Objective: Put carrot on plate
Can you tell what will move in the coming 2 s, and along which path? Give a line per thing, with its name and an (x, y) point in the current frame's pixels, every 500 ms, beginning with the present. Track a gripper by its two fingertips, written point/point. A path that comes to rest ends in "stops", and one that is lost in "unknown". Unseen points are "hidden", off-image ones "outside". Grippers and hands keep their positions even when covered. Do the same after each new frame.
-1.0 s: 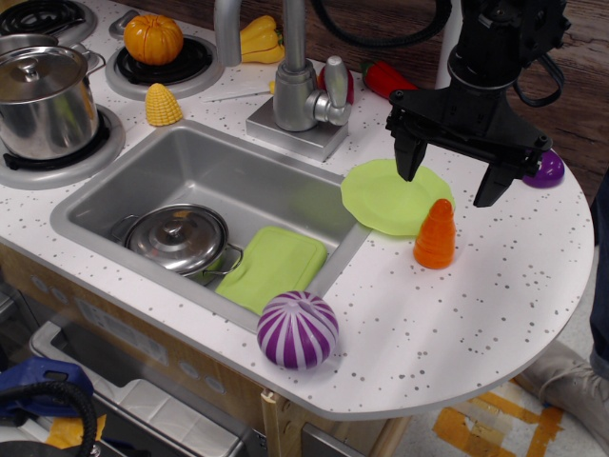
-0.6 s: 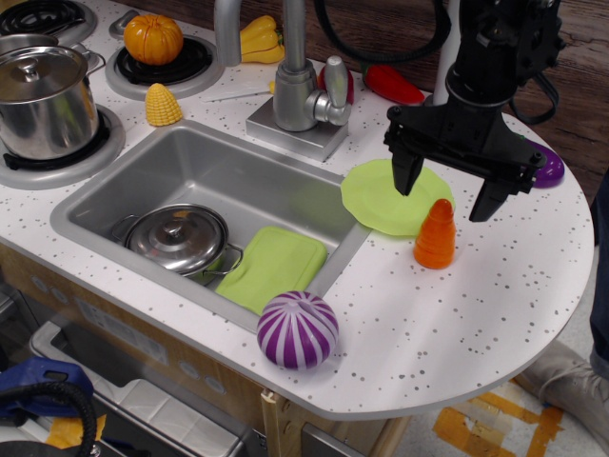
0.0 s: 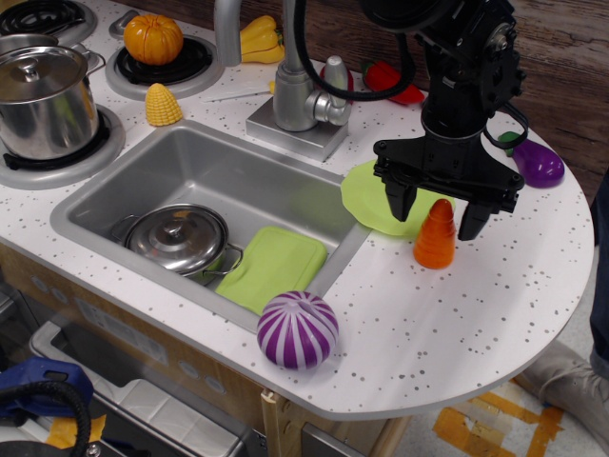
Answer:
orange toy carrot: (435, 237) (443, 232) (430, 173) (414, 170) (407, 182)
black robot gripper: (400, 220)/(465, 239) (424, 218)/(466, 229) (418, 158)/(451, 169) (399, 157)/(428, 168) (383, 168)/(422, 182)

